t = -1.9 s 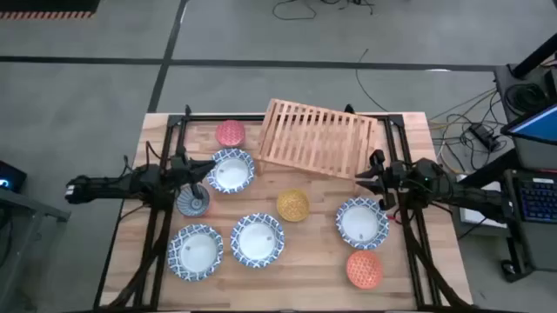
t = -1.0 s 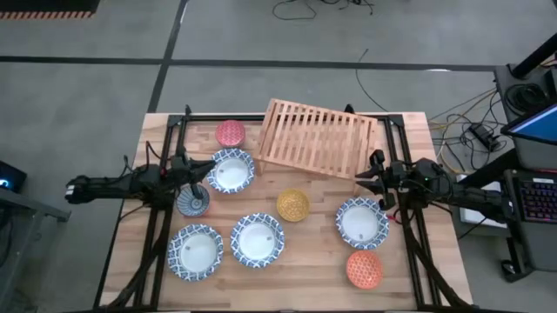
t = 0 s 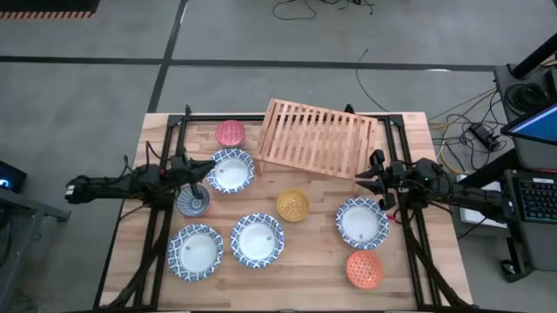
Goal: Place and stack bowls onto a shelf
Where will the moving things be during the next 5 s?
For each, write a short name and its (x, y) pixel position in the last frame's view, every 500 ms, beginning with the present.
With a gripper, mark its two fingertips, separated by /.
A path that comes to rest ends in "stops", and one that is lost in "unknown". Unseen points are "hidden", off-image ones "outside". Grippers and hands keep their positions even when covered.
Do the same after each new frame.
robot's left gripper: (215, 162)/(216, 162) (213, 158)/(213, 159) (200, 147)/(200, 148) (198, 145)/(198, 146) stops
robot's right gripper: (354, 182)/(353, 178) (355, 178)/(354, 175) (367, 177)/(365, 173) (365, 168)/(363, 165) (349, 171)/(348, 168) (355, 195)/(357, 193) (362, 222)/(365, 219) (352, 236)/(355, 233) (344, 244)/(350, 235) (336, 240)/(343, 231) (339, 240)/(346, 232)

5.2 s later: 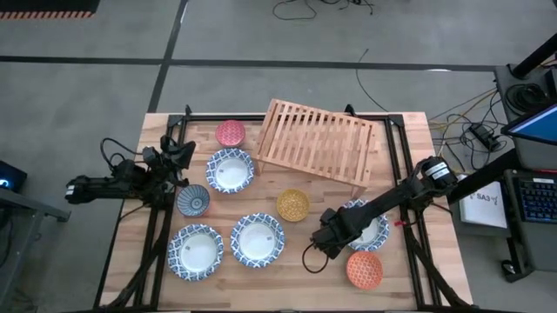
blue patterned white bowl: (363, 225) (365, 222) (355, 213) (323, 197) (292, 181) (311, 162) (331, 142) (339, 136) stops
robot's right gripper: (340, 239)/(345, 233) (347, 233)/(347, 233) (347, 233)/(347, 233) (330, 228)/(330, 228) (302, 202)/(302, 202) (314, 163)/(314, 163) (335, 157)/(335, 157) (335, 157)/(335, 157) (335, 159)/(337, 153) (337, 165)/(340, 155) (329, 185)/(332, 174)

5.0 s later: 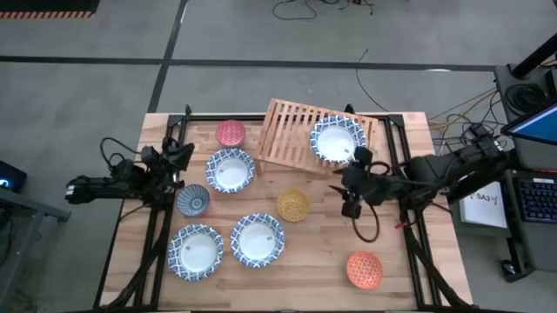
robot's left gripper: (194, 145)/(194, 145) (203, 148)/(203, 148) (211, 143)/(212, 143) (221, 126)/(221, 127) (224, 130)/(224, 131) (230, 125)/(230, 125) (236, 134)/(238, 137) (233, 134)/(239, 140) (237, 138)/(242, 144) stops
robot's right gripper: (329, 185)/(332, 174) (332, 201)/(333, 189) (335, 207)/(335, 195) (351, 194)/(351, 182) stops

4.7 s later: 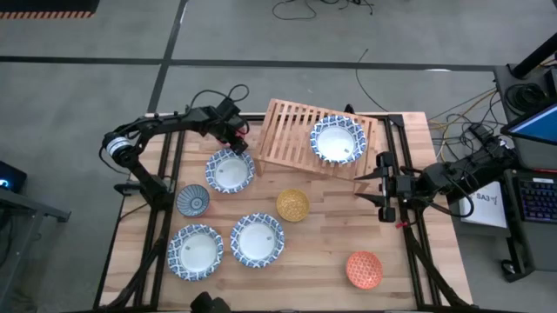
pink bowl: (231, 134) (231, 134) (230, 133) (228, 129) (231, 119) (250, 108) (277, 116) (285, 120) stops
robot's left gripper: (238, 141)/(242, 145) (239, 141)/(243, 146) (239, 144)/(240, 145) (241, 139)/(241, 139) (237, 128)/(237, 128) (259, 123)/(259, 123) (278, 135)/(278, 136) (285, 137)/(285, 137) (286, 135)/(285, 139) (285, 129)/(283, 139) (261, 132)/(261, 143)

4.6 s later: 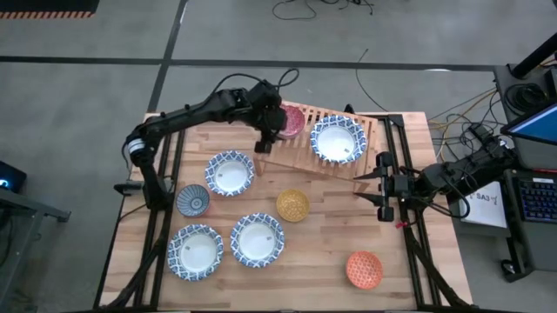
blue patterned white bowl: (230, 173) (230, 173) (230, 173) (230, 173) (230, 173) (230, 173) (230, 174) (235, 173) (261, 166) (297, 156) (325, 146)
robot's left gripper: (285, 127)/(282, 139) (254, 136)/(255, 148) (238, 170)/(240, 180) (237, 179)/(238, 189) (237, 188)/(239, 198) (236, 191)/(238, 198) (235, 194)/(235, 194) (231, 189)/(231, 189) (252, 191)/(252, 191) (294, 177)/(294, 177) (307, 165)/(307, 165)
robot's right gripper: (354, 192)/(353, 180) (353, 189)/(353, 176) (353, 189)/(353, 177) (353, 189)/(353, 177) (353, 189)/(353, 177) (353, 189)/(353, 177) (353, 189)/(353, 177) (353, 189)/(353, 177) (353, 189)/(353, 177) (354, 192)/(354, 179) (366, 213)/(362, 200)

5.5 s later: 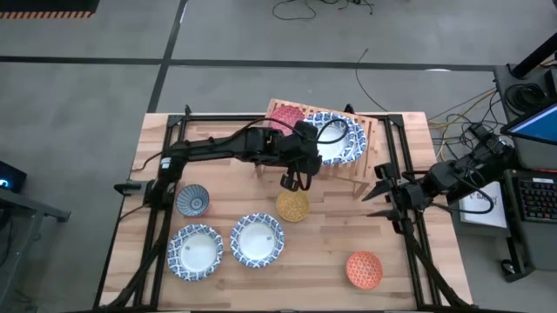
blue patterned white bowl: (330, 138) (341, 132) (339, 136) stops
robot's left gripper: (314, 159)/(314, 159) (327, 153)/(327, 153) (329, 147)/(328, 153) (328, 143)/(325, 154) (312, 152)/(310, 162) (291, 166)/(290, 170) (266, 168)/(266, 172) (258, 168)/(258, 172) (258, 169)/(258, 173) stops
robot's right gripper: (368, 215)/(363, 202) (368, 215)/(363, 202) (367, 215)/(363, 202) (367, 215)/(363, 202) (350, 188)/(350, 178) (330, 178)/(330, 178) (330, 168)/(332, 164) (332, 165)/(337, 154) (330, 160)/(335, 150) (330, 158)/(333, 152) (332, 155)/(332, 155)

